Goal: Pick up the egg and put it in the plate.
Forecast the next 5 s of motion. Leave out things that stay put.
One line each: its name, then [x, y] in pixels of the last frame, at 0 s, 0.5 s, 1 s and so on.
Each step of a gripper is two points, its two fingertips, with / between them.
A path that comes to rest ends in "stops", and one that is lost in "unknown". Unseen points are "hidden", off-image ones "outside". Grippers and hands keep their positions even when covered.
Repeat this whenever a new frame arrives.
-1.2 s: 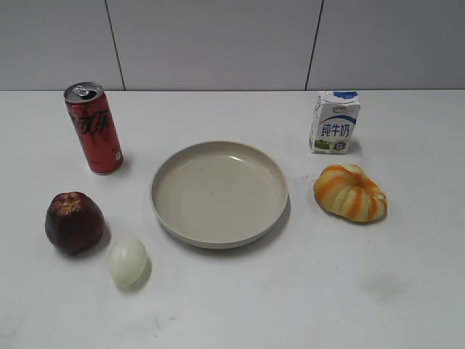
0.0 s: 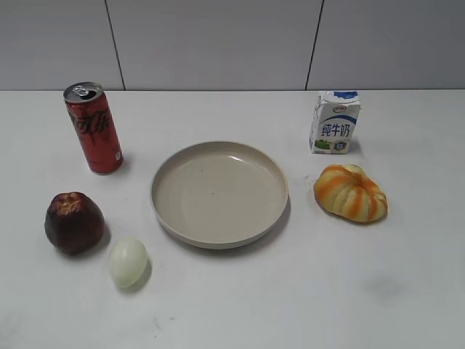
pale white egg: [128, 262] [128, 262] [128, 262] [128, 262] [130, 263] [146, 249] [172, 225] [198, 201] [207, 190] stops
robot's right gripper: outside [346, 116]/[389, 113] [141, 226]/[187, 210] [110, 255]/[156, 239] [102, 268]/[147, 254] [102, 259]/[138, 246] [149, 173]/[179, 161] [197, 187]/[225, 179] [191, 189]/[230, 177] [314, 57]/[355, 52] outside

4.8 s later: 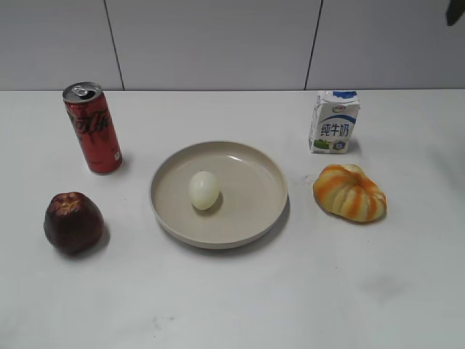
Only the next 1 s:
robot's right gripper: [451, 17]/outside outside outside

